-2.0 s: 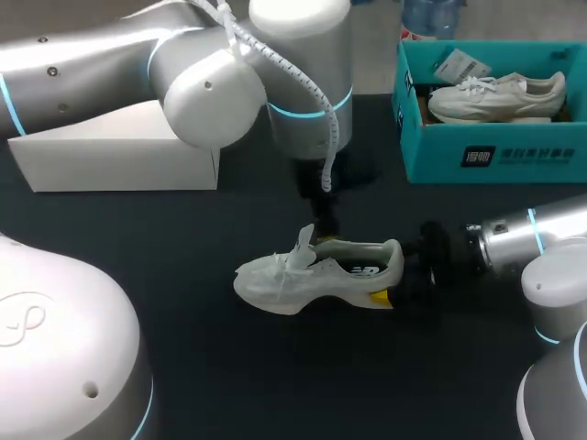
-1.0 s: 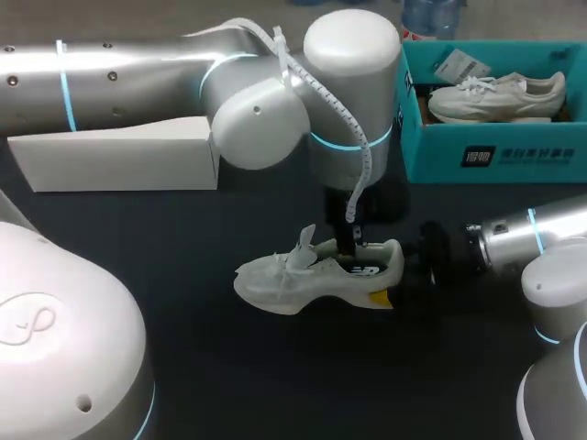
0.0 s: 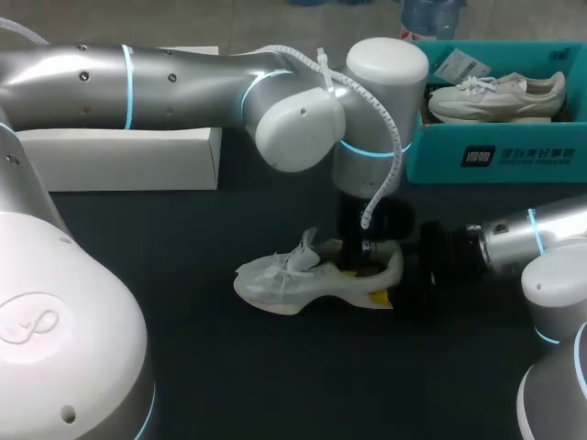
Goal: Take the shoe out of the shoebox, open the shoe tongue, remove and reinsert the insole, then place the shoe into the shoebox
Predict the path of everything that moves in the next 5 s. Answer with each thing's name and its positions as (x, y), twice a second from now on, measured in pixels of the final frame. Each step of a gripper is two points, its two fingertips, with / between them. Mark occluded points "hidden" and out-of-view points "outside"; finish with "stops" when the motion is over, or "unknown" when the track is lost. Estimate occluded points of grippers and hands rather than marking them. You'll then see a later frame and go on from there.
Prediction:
blue and black insole: (321, 277) (321, 277) (321, 277) (321, 277) (321, 277) (322, 276) (324, 273) (326, 271) (326, 272) (329, 268) (332, 264)
robot's left gripper: (348, 276)/(348, 276) (340, 282)/(340, 284) (342, 280)/(342, 290) (344, 281)/(343, 291) (342, 283)/(342, 285) (341, 278)/(341, 280) (340, 273)/(340, 274) (343, 268)/(343, 270) (347, 266)/(348, 278) (352, 265)/(352, 266) (344, 254)/(344, 255)

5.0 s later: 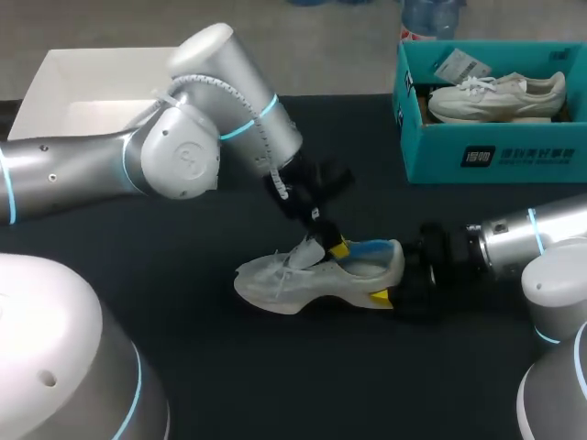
blue and black insole: (332, 264) (341, 258) (345, 258) (344, 258) (353, 242) (362, 226) (371, 212) (377, 203) (380, 193) (381, 176) (375, 167)
robot's left gripper: (344, 254)/(344, 255) (360, 247)/(360, 248) (354, 245)/(356, 259) (352, 255)/(354, 265) (358, 256)/(358, 258) (360, 226)/(360, 227) (377, 197)/(377, 198) (378, 194)/(378, 194) (381, 174)/(381, 175) (378, 154)/(377, 154) (358, 142)/(357, 142)

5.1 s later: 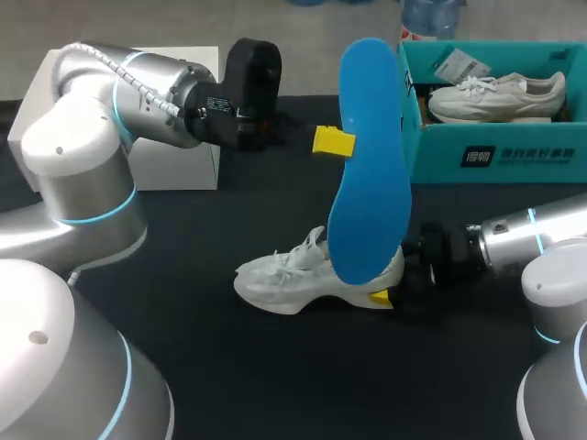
robot's left gripper: (354, 145)/(353, 146) (344, 137)/(343, 137) stops
robot's right gripper: (371, 298)/(372, 265) (371, 298)/(372, 265) (371, 299)/(372, 264) (374, 298)/(375, 264) (379, 295)/(380, 262) (381, 289)/(378, 255) (382, 276)/(381, 247) (386, 273)/(387, 240) (390, 270)/(391, 236) stops

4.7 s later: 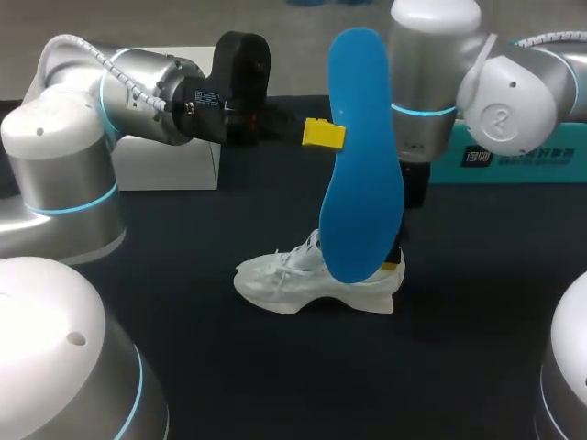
white sneaker: (317, 278) (317, 278) (317, 278) (317, 278) (317, 278) (318, 280) (318, 282) (319, 273) (326, 261) (330, 258) (331, 259)
robot's right gripper: (389, 269)/(390, 233) (388, 270)/(389, 234) (388, 270)/(389, 234) (379, 261)/(379, 224) (349, 263)/(348, 228) (339, 268)/(339, 240) (337, 268)/(337, 263) (334, 261)/(334, 260) (349, 256)/(350, 255) (351, 251)/(352, 251) (339, 256)/(341, 256)

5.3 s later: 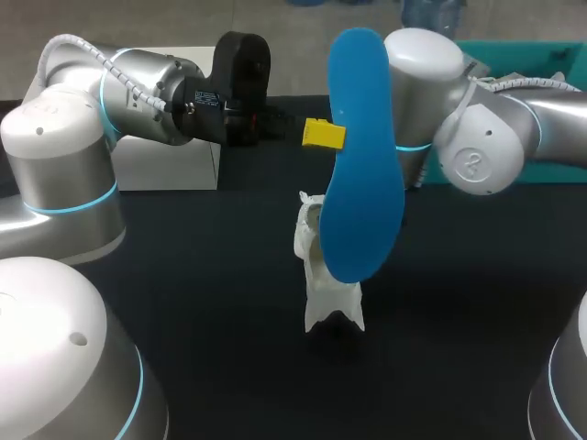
blue and black insole: (362, 159) (362, 159) (362, 159) (362, 159) (362, 159) (362, 159) (362, 159) (362, 159) (362, 159) (363, 160) (349, 127)
robot's left gripper: (344, 138)/(343, 138) (344, 138)/(343, 138) (344, 138)/(343, 138) (344, 138)/(343, 138) (344, 138)/(343, 138) (344, 138)/(343, 138) (344, 138)/(343, 138) (344, 138)/(343, 138) (344, 138)/(343, 138) (344, 138)/(343, 138) (329, 119)/(329, 120)
robot's right gripper: (346, 263)/(347, 263) (353, 268)/(355, 268) (336, 258)/(365, 261) (348, 244)/(390, 248) (343, 221)/(382, 232) (372, 175)/(395, 200) (405, 143)/(402, 178) (402, 128)/(400, 163) (408, 120)/(400, 164) (424, 107)/(416, 154) (424, 107)/(416, 154)

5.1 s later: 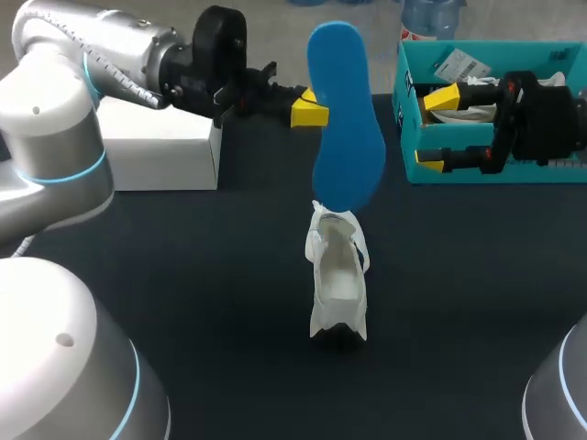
blue and black insole: (346, 119) (346, 114) (337, 129) (335, 129) (351, 141) (356, 155) (366, 151) (377, 148) (386, 147) (388, 159) (383, 165)
robot's left gripper: (328, 114)/(327, 115) (328, 114)/(327, 116) (319, 131)/(318, 133) (317, 130)/(316, 133) (335, 145)/(334, 147) (341, 163)/(340, 164) (362, 165)/(361, 167) (370, 158)/(370, 160) (375, 158)/(372, 164) (376, 120)/(346, 151) (387, 101)/(339, 122)
robot's right gripper: (424, 107)/(416, 154) (424, 107)/(416, 154) (425, 107)/(417, 154) (425, 107)/(417, 154) (424, 107)/(417, 154) (422, 107)/(415, 154) (402, 107)/(396, 150) (394, 121)/(392, 138) (391, 129)/(390, 132) (391, 143)/(390, 145) (387, 149)/(387, 151)

